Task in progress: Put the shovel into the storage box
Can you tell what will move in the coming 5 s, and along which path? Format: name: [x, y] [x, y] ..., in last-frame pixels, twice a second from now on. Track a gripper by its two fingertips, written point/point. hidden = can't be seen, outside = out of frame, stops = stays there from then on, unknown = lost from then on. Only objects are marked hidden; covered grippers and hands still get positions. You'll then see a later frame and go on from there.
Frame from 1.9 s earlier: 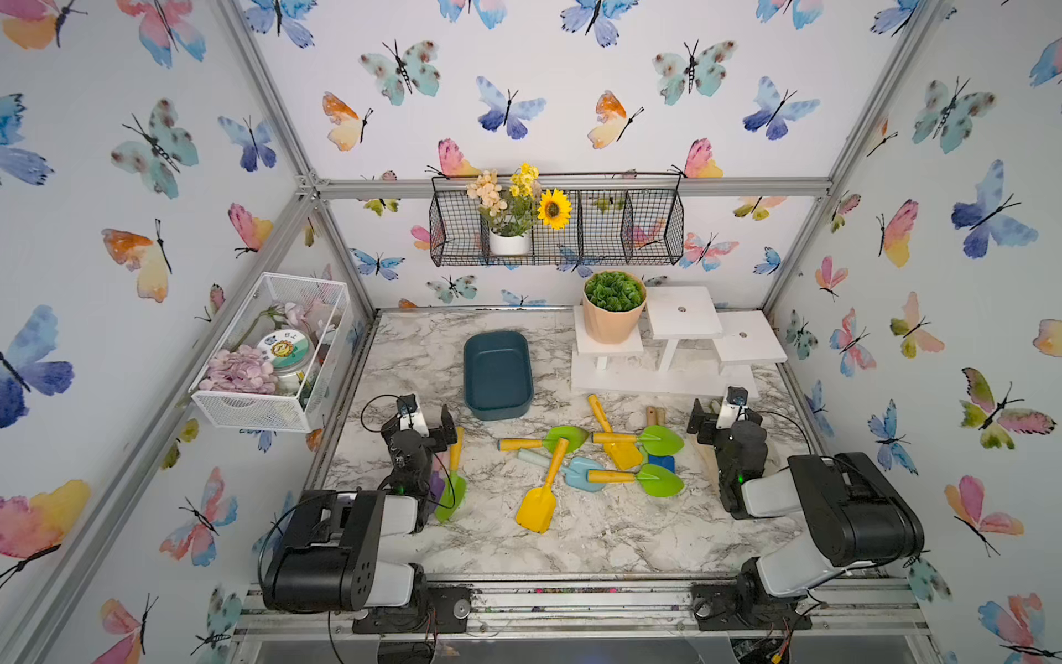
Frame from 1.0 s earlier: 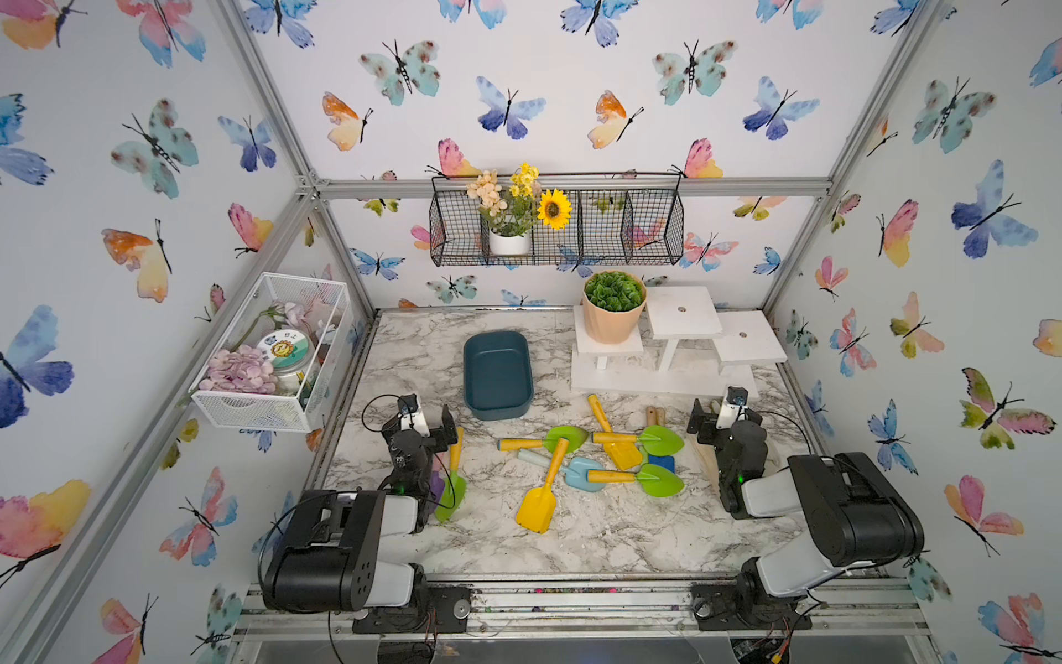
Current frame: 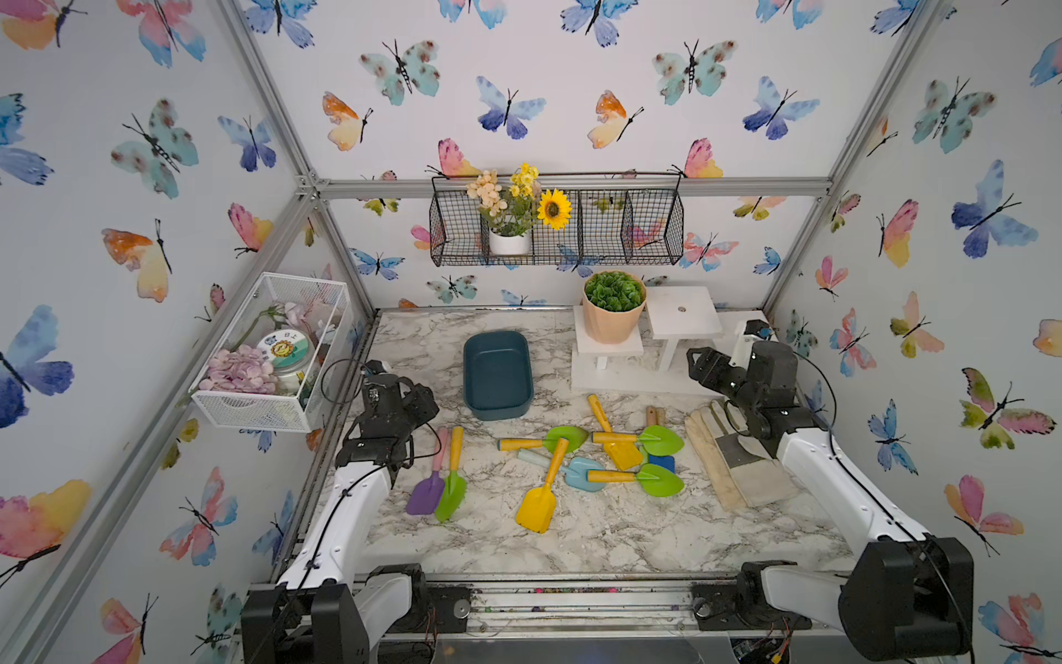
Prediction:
green shovel with yellow handle: [451, 475] [451, 475] [451, 475] [461, 471] [469, 464] [482, 402] [484, 382] stops
left gripper: [400, 400]/[436, 403] [432, 439]/[460, 437] [445, 463]/[471, 456] [453, 466]/[470, 461] [460, 458]/[472, 456] [475, 393]/[486, 391] [478, 373]/[490, 372] [479, 368]/[491, 367] [478, 365]/[491, 365] [472, 373]/[491, 371] [466, 380]/[491, 377]
right gripper: [689, 354]/[717, 362] [680, 380]/[701, 393] [673, 393]/[690, 409] [668, 396]/[685, 413] [666, 395]/[682, 413] [663, 394]/[679, 412] [663, 393]/[680, 412] [664, 393]/[681, 412] [663, 394]/[680, 413] [652, 398]/[669, 417] [640, 402]/[659, 422]

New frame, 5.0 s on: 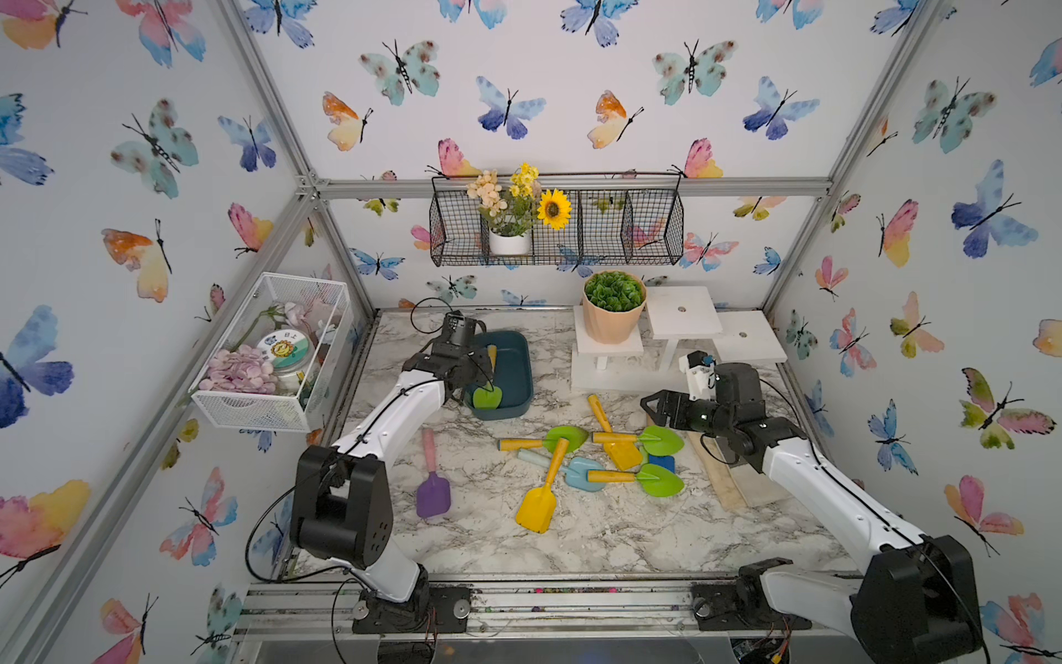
purple shovel with pink handle: [433, 473] [433, 473] [433, 473] [433, 473] [435, 472] [448, 463] [463, 439] [481, 398] [496, 357] stops
left gripper: [466, 380]/[491, 377] [446, 424]/[472, 419] [425, 468]/[453, 461] [422, 471]/[450, 466] [423, 472]/[448, 468] [438, 463]/[450, 458] [456, 438]/[468, 433] [474, 395]/[486, 391] [489, 355]/[501, 354] [496, 358]/[508, 358] [498, 361]/[509, 361]
right gripper: [640, 402]/[659, 422] [598, 420]/[618, 438] [556, 438]/[577, 455] [556, 436]/[577, 453] [556, 435]/[577, 452] [558, 433]/[577, 452] [558, 433]/[577, 452] [558, 432]/[578, 451] stops

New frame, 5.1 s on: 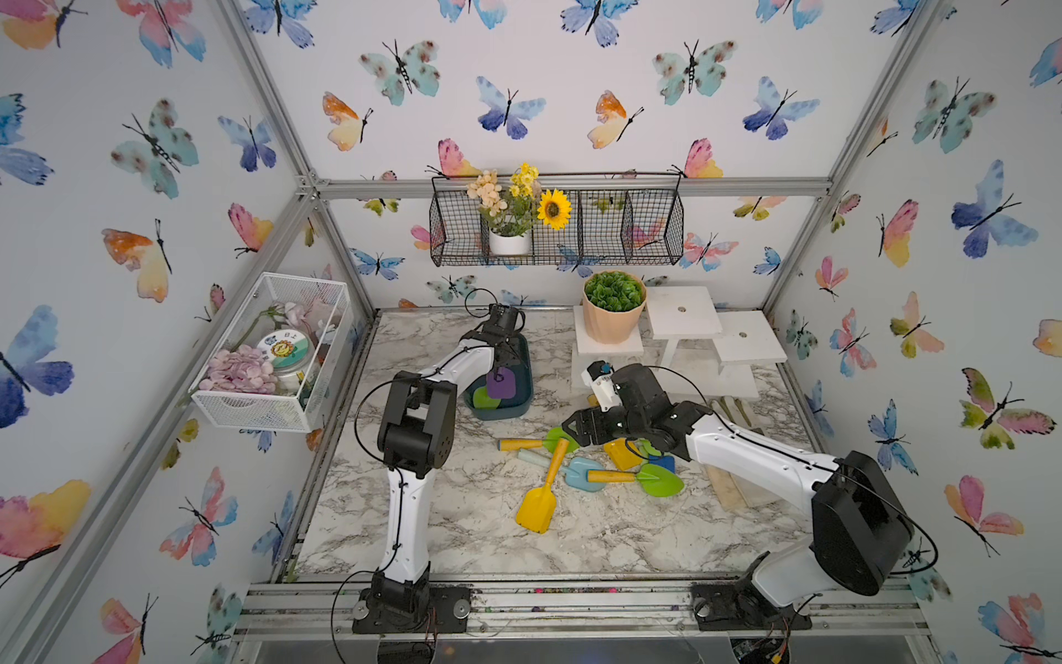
yellow square shovel: [541, 485] [541, 485] [541, 485] [541, 485] [541, 485] [541, 485] [541, 485] [541, 485] [537, 470] [527, 429] [515, 385]
left gripper: [498, 362]/[509, 362] [496, 370]/[513, 370] [491, 381]/[512, 379] [486, 392]/[511, 388] [519, 446]/[536, 432] [533, 474]/[551, 461] [538, 483]/[558, 476] [541, 481]/[553, 480] [536, 466]/[548, 464] [525, 428]/[536, 426] [511, 385]/[522, 384]
right gripper: [561, 425]/[581, 445] [563, 425]/[582, 445] [564, 426]/[583, 446] [566, 427]/[584, 447] [583, 450]/[601, 469] [590, 459]/[608, 477] [592, 461]/[611, 480] [592, 461]/[611, 480] [588, 455]/[606, 474] [576, 440]/[596, 460] [565, 427]/[585, 447]

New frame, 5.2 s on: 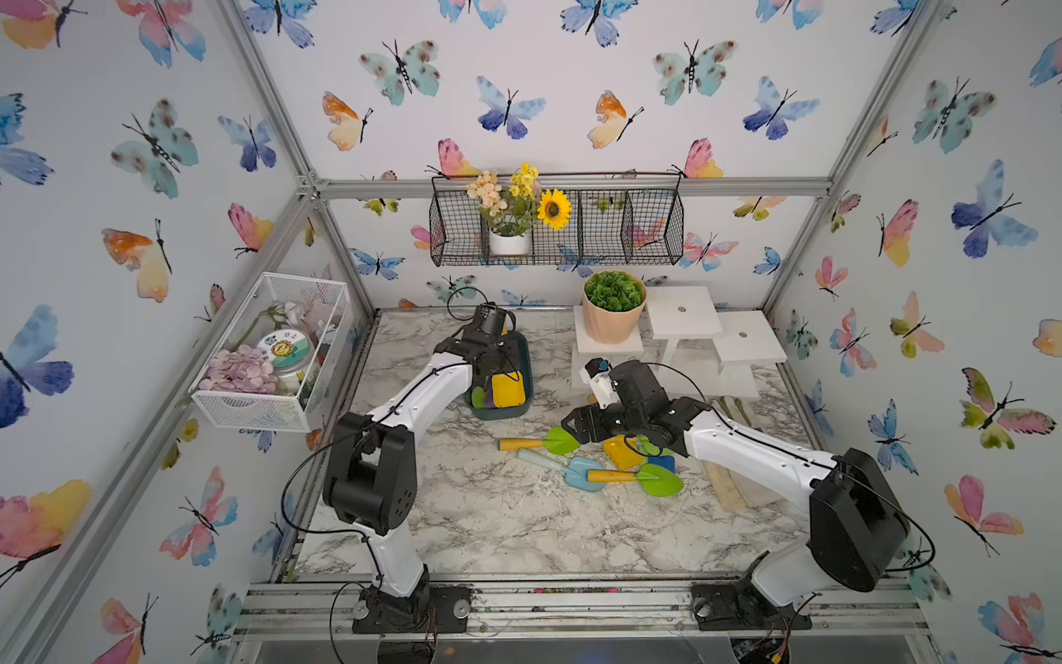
left gripper: [503, 364]/[514, 362] [500, 357]/[512, 355] [504, 358]/[516, 357] [509, 363]/[521, 362] [509, 369]/[521, 367] [506, 372]/[524, 370] [501, 373]/[524, 371] [497, 386]/[520, 381] [501, 421]/[523, 414] [506, 455]/[526, 447] [506, 462]/[525, 453]
right gripper: [561, 422]/[581, 442] [559, 422]/[578, 442] [558, 422]/[577, 442] [558, 422]/[578, 442] [559, 422]/[579, 442] [560, 422]/[580, 442] [563, 421]/[582, 441] [569, 422]/[587, 442] [575, 431]/[594, 451] [582, 440]/[600, 460] [587, 453]/[605, 472]

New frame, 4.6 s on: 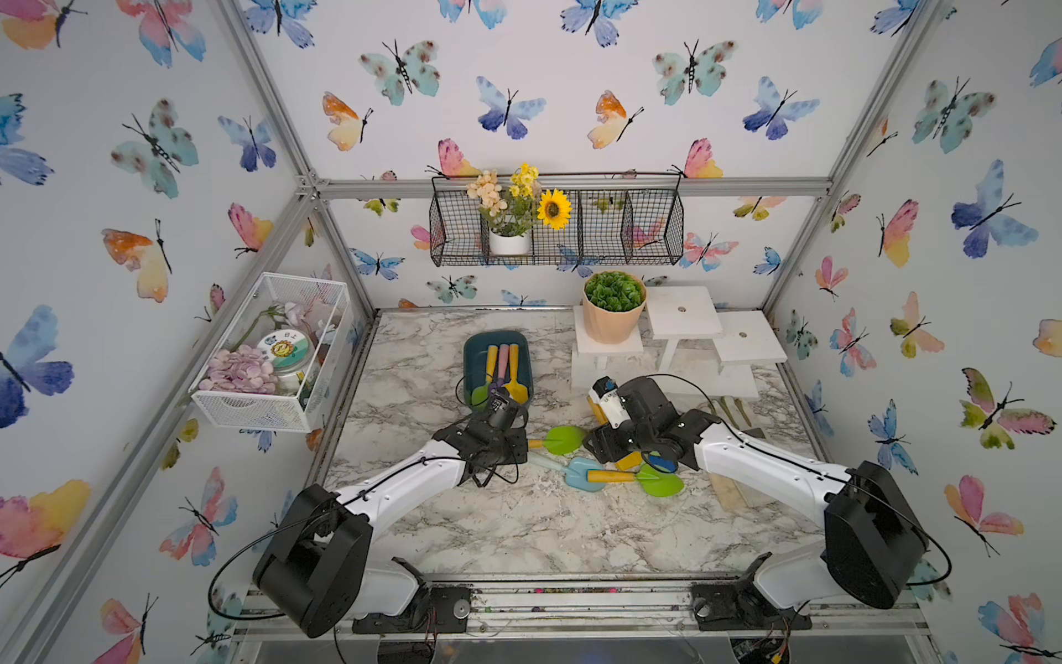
light blue shovel: [563, 470] [563, 470] [563, 470] [562, 470] [561, 470] [561, 471] [561, 474] [557, 472] [547, 459] [540, 439] [536, 422]
left gripper: [506, 460]/[526, 452] [506, 462]/[525, 454] [506, 464]/[525, 456] [502, 465]/[520, 455] [496, 465]/[513, 453] [491, 465]/[508, 452] [490, 462]/[507, 449] [486, 452]/[504, 438] [487, 439]/[504, 421] [493, 426]/[510, 406] [501, 414]/[519, 395]
right gripper: [582, 442]/[601, 461] [587, 455]/[606, 474] [592, 468]/[610, 486] [583, 472]/[601, 491] [565, 471]/[582, 489] [551, 471]/[567, 488] [553, 473]/[565, 484] [552, 471]/[562, 481] [541, 458]/[552, 469] [533, 439]/[545, 450] [530, 422]/[541, 432]

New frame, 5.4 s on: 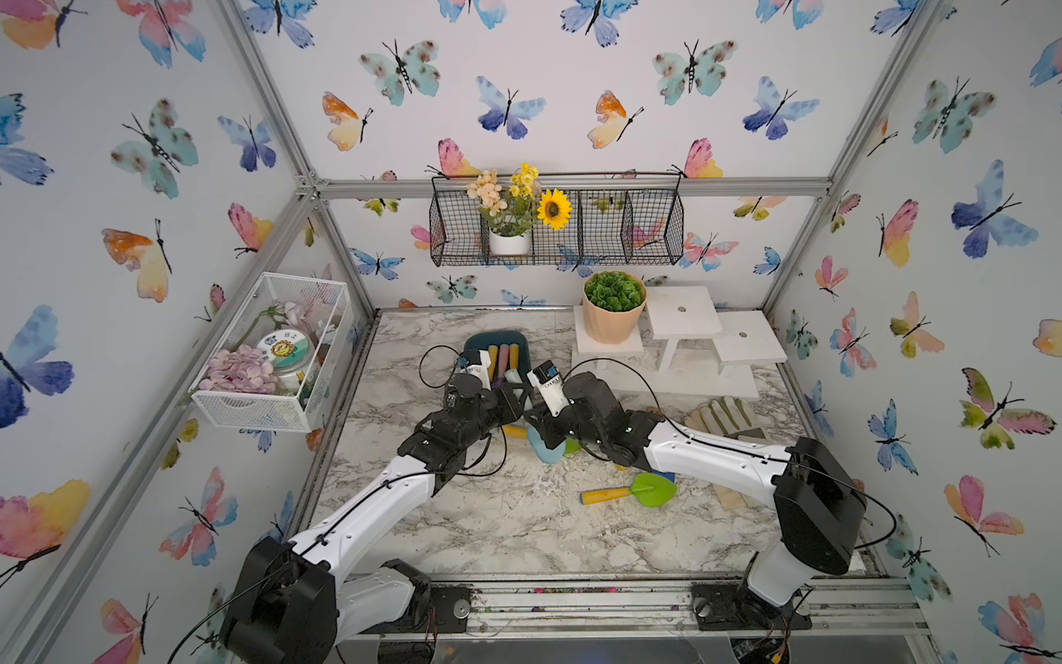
light blue shovel: [538, 417] [534, 404] [513, 382] [498, 365] [505, 367] [510, 371] stops
left gripper: [504, 405]/[523, 388] [514, 386]/[524, 380] [498, 363]/[508, 358] [488, 349]/[498, 344] [496, 350]/[506, 346] [499, 356]/[512, 351] [493, 363]/[512, 356] [492, 388]/[511, 377] [499, 419]/[517, 404] [509, 447]/[524, 427] [506, 455]/[523, 433]
right gripper: [531, 417]/[543, 428] [533, 417]/[554, 444] [543, 425]/[564, 454] [549, 429]/[571, 459] [553, 430]/[573, 461] [554, 430]/[574, 461] [554, 431]/[574, 461] [549, 425]/[570, 454] [557, 425]/[576, 452] [574, 433]/[591, 458] [591, 447]/[607, 471]

